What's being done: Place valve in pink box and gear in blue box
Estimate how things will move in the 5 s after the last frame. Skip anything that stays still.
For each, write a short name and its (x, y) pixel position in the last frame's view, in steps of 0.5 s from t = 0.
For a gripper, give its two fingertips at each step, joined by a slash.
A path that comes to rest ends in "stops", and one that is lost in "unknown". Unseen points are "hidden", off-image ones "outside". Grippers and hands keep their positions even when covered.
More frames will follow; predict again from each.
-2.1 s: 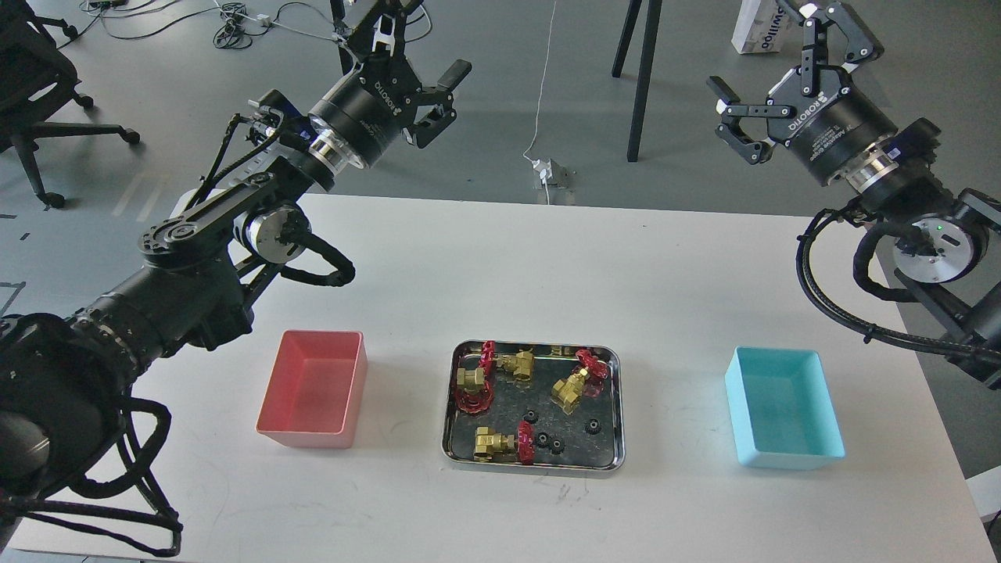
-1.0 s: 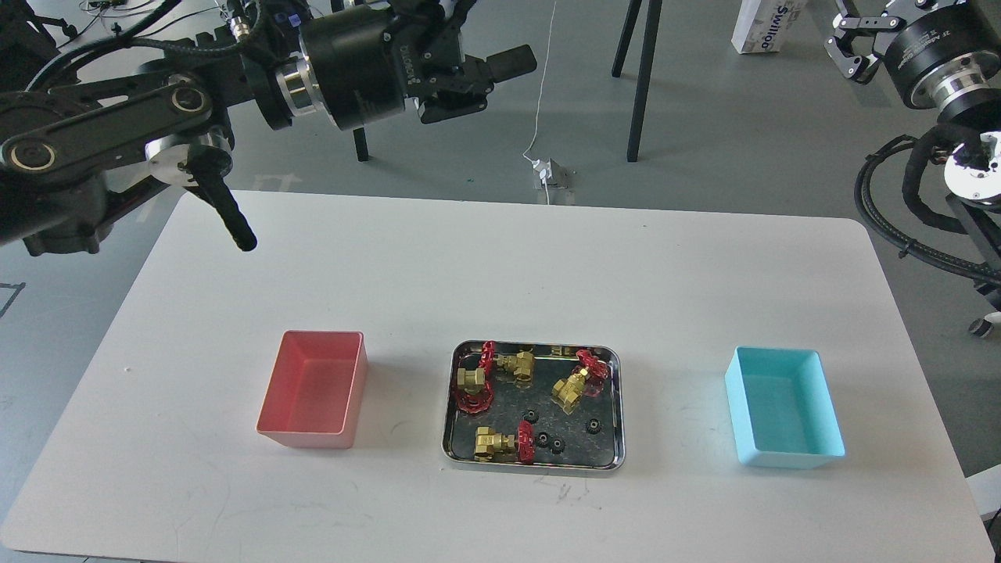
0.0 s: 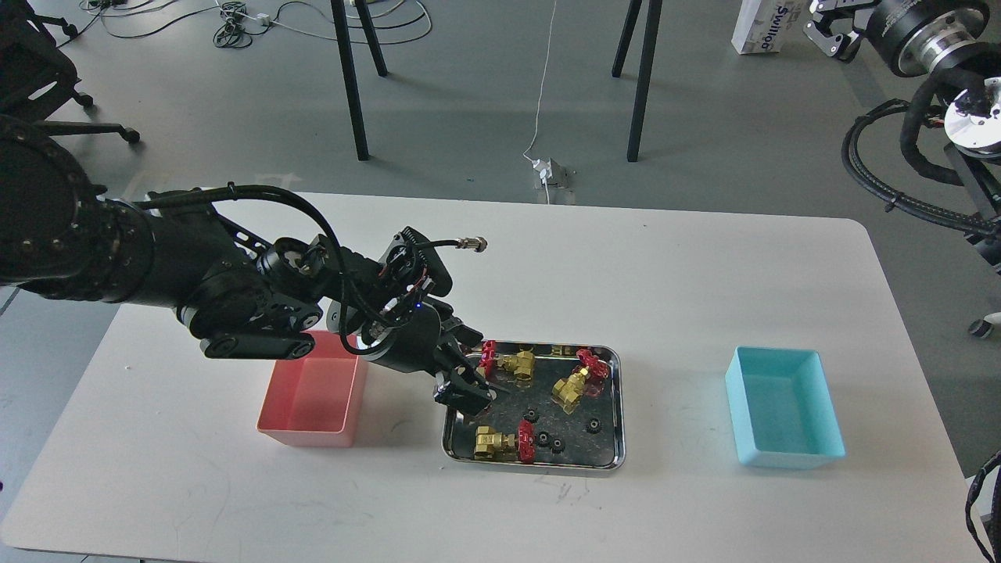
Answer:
brass valve with red handwheel: (471, 389) (471, 389) (474, 389) (478, 388) (482, 386) (471, 371) (376, 321) (299, 343) (316, 360) (325, 372) (327, 381)
robot's left gripper: (489, 400)/(464, 349) (477, 402)/(451, 357) (478, 401)/(460, 369) (474, 401)/(461, 378) (476, 387)/(471, 377) (468, 376)/(463, 366) (344, 293)/(337, 283) (300, 352)/(293, 343) (310, 367)/(304, 358) (321, 378)/(314, 368) (326, 393)/(318, 379)
robot's right gripper: outside outside/(802, 3) outside/(800, 22) outside/(798, 43) outside/(797, 49) outside/(791, 53) outside outside/(799, 3) outside/(792, 24) outside/(796, 50) (854, 1)/(796, 68)

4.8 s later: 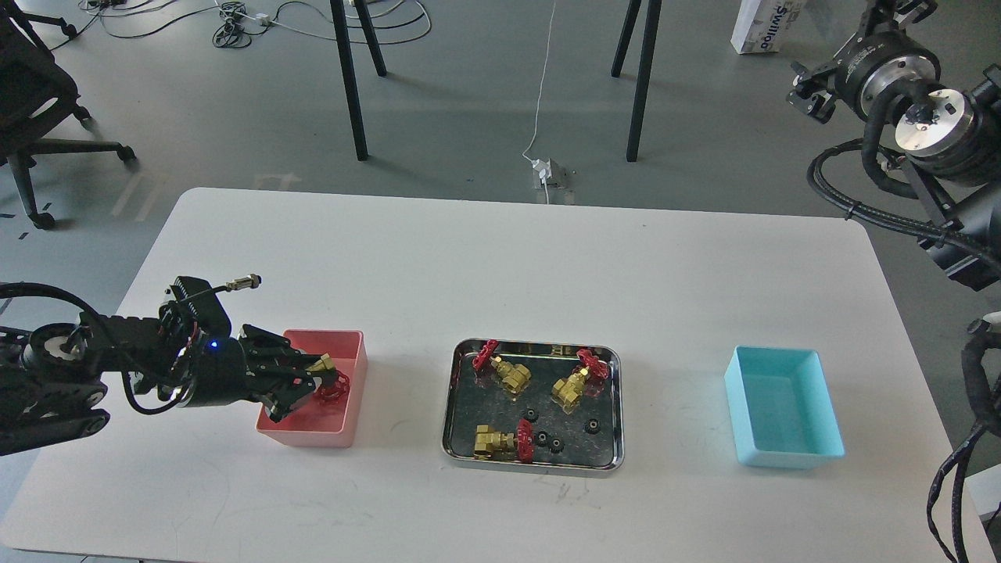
robot's left gripper: (322, 386)/(315, 375) (331, 396)/(319, 376) (338, 333)/(314, 305) (356, 82)/(345, 115) outside/(432, 42) (441, 13)/(490, 84) (449, 23)/(498, 94) (456, 28)/(506, 99) (451, 41)/(500, 111) stops
robot's right gripper: outside/(796, 61) (854, 6)/(796, 72) (851, 10)/(794, 76) (728, 30)/(724, 106) (651, 269)/(709, 269) (606, 377)/(628, 363) (604, 407)/(626, 391) (569, 426)/(592, 409) (566, 431)/(588, 413) (574, 429)/(597, 412) (577, 434)/(600, 418)

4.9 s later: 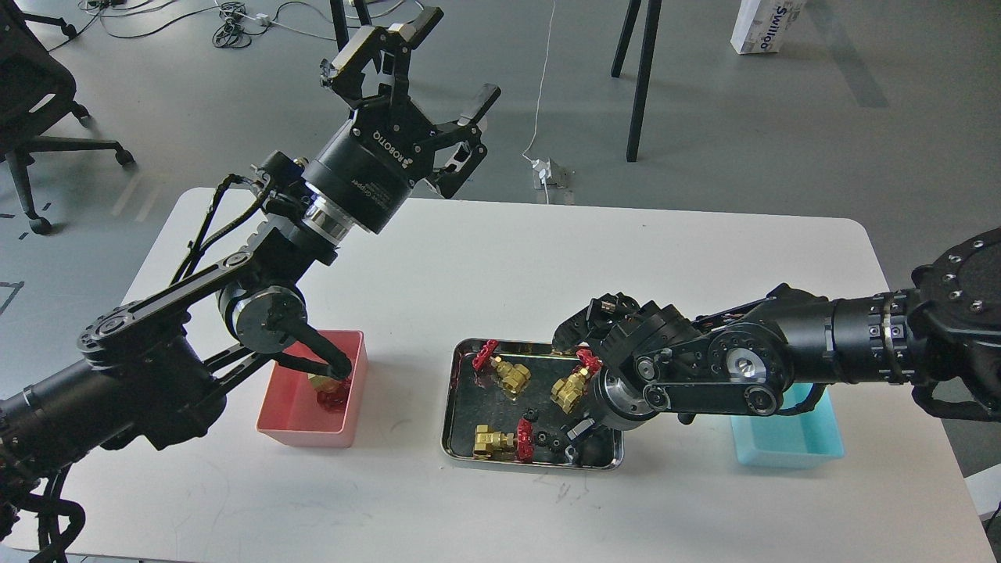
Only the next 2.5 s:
small black gear: hidden hidden (560, 408) (671, 346) (784, 363) (813, 396)
robot's left gripper: (450, 46)/(498, 115) (449, 48)/(498, 116) (447, 52)/(495, 120) (461, 53)/(510, 121) (487, 62)/(536, 131) (490, 64)/(539, 134)
robot's right gripper: (576, 434)/(599, 417) (577, 436)/(594, 423) (576, 425)/(585, 418) (634, 330)/(645, 327) (812, 383)/(825, 386) (788, 393)/(835, 403)

